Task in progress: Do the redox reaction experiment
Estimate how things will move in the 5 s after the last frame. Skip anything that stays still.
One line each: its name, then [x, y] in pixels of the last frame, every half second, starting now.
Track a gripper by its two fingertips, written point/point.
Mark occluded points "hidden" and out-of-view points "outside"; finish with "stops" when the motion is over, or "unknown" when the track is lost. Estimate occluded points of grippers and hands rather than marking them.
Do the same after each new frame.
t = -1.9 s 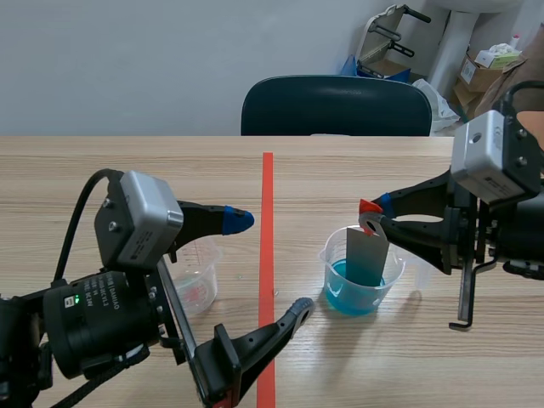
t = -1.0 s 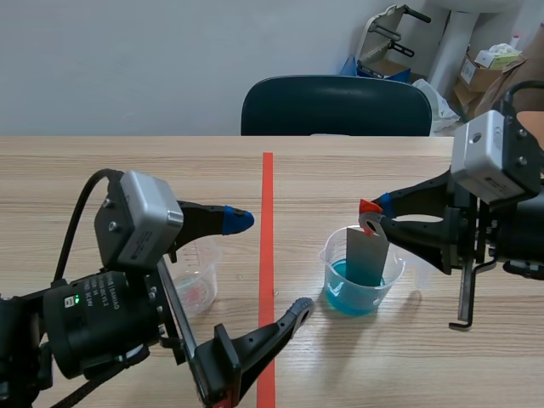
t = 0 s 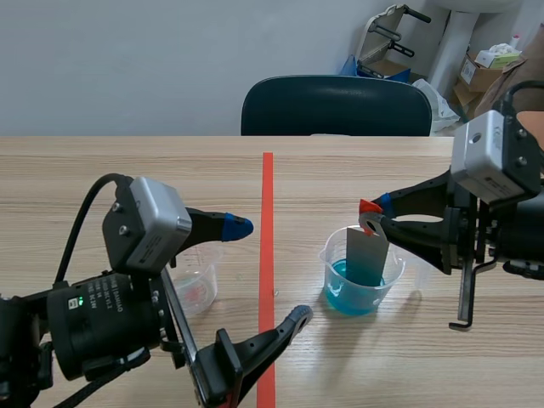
metal strip with red tape tab: [366, 249] [366, 249] [366, 249] [366, 249] [370, 233] [371, 207] [378, 182] [387, 149] [391, 139] stops
robot's right gripper: [368, 214]/[369, 212] [368, 214]/[369, 212] [368, 214]/[369, 212] [368, 214]/[369, 212] [376, 201]/[376, 200] [386, 148]/[387, 146] [400, 105]/[400, 103] [403, 69]/[403, 67] [407, 43]/[408, 42] stops

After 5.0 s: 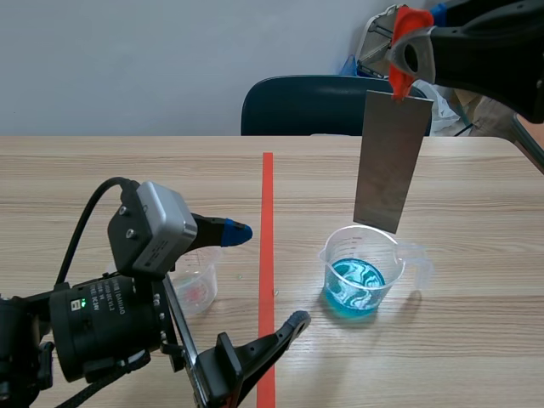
robot's left gripper: [248, 239]/[300, 310] [248, 239]/[300, 310] [248, 239]/[300, 310] [248, 239]/[300, 310] [248, 239]/[300, 310] [248, 239]/[300, 310] [263, 258]/[281, 284] [271, 257]/[271, 257] [297, 204]/[297, 204] [308, 222]/[308, 222] [314, 206]/[314, 206]

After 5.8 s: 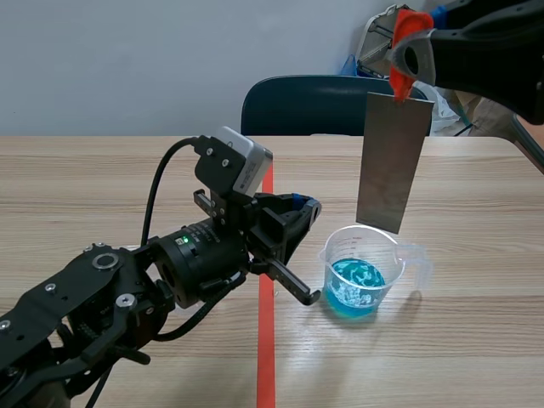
robot's left gripper: [314, 206]/[314, 206] [287, 207]/[287, 207] [183, 202]/[241, 273] [55, 261]/[88, 377] outside outside stops

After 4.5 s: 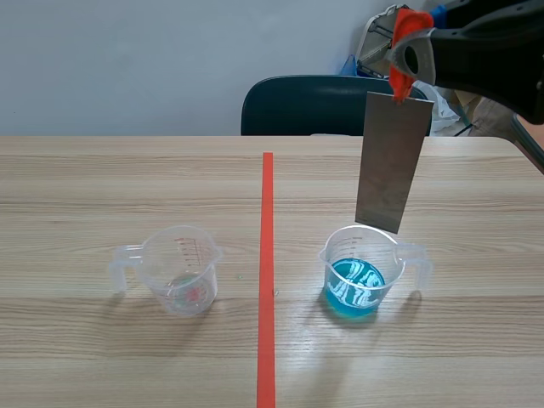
metal strip with red tape tab: [394, 142] [394, 142] [394, 143] [391, 140] [328, 137] [250, 137] [197, 143] [150, 152] [113, 158] stops
robot's right gripper: [407, 48]/[408, 46] [407, 49]/[408, 48] [407, 50]/[408, 48] [407, 48]/[407, 47] [332, 39]/[333, 37] [241, 40]/[241, 39] [122, 50]/[122, 49] [60, 62]/[61, 61] stops

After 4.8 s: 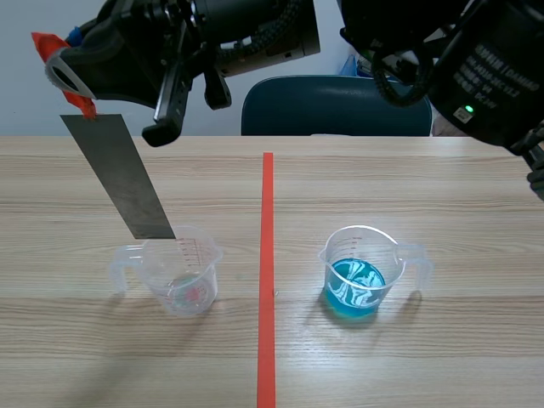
metal strip with red tape tab: [113, 158] [113, 158] [113, 158] [112, 158] [111, 157] [110, 156] [111, 156] [116, 162] [139, 188] [149, 213] [150, 236]
robot's right gripper: [60, 66]/[61, 64] [60, 66]/[61, 64] [60, 66]/[61, 64] [60, 66]/[61, 64] [58, 64]/[59, 62] [58, 64]/[59, 62] [58, 64]/[59, 62] [84, 86]/[85, 85] [101, 101]/[101, 100] [110, 149]/[111, 148] [114, 189]/[114, 188]

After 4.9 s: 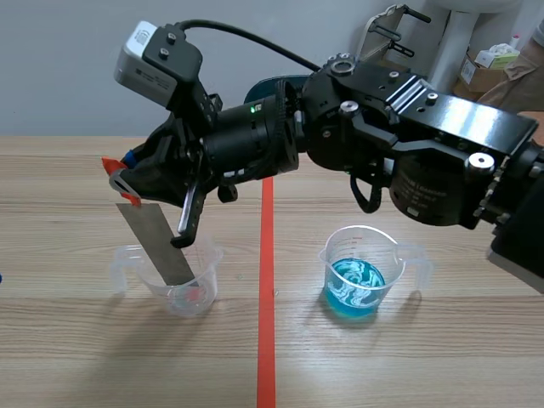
metal strip with red tape tab: [150, 234] [150, 245] [149, 245] [149, 256] [149, 271] stops
robot's left gripper: outside outside/[14, 372] outside/[12, 342] outside/[10, 330] stops
robot's right gripper: [117, 177]/[118, 176] [118, 199]/[119, 198] [115, 200]/[115, 199] [114, 206]/[116, 198] [107, 255]/[127, 171] stops

